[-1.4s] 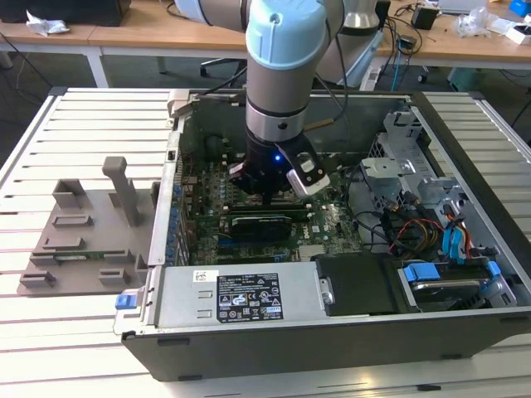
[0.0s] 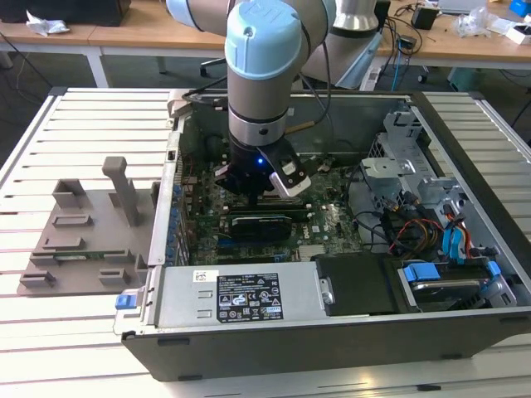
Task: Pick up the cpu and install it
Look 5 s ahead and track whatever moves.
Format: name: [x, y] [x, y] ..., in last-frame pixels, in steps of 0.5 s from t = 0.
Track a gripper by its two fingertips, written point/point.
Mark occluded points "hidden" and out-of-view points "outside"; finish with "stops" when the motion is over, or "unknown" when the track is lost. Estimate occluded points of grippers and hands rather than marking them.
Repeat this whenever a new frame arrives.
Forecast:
gripper: [252, 203]/[252, 203] [249, 203]/[248, 203] [248, 201]/[248, 201] [248, 198]/[248, 198] [253, 194]/[253, 194] [262, 193]/[261, 193] [270, 191]/[270, 191] [273, 187]/[273, 187] [274, 182]/[273, 182] [275, 171]/[274, 171] [275, 169]/[275, 169]

